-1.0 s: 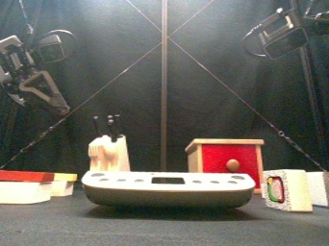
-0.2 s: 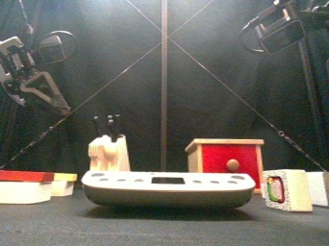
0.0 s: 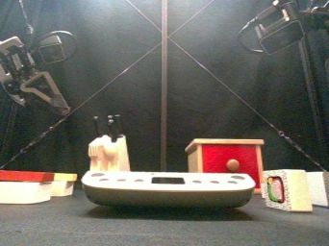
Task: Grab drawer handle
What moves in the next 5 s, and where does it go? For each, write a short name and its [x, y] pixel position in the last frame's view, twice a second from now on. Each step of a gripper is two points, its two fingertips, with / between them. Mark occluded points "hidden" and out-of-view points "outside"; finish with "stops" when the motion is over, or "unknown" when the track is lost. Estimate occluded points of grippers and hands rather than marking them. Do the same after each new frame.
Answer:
left gripper: [67, 112]/[69, 110] [68, 112]/[69, 110] [71, 102]/[71, 102] [85, 83]/[82, 86] [115, 78]/[112, 81] [157, 90]/[154, 93] [185, 112]/[181, 114] [194, 129]/[188, 131] [195, 136]/[190, 137] [196, 140]/[191, 141] [196, 142]/[192, 143]
right gripper: outside outside [278, 135]/[293, 141] [247, 116]/[263, 128] [238, 105]/[251, 120] [233, 99]/[243, 113] [236, 118]/[250, 130] [227, 136]/[245, 145] [222, 147]/[239, 154] [225, 161]/[241, 164] [226, 169]/[241, 170]

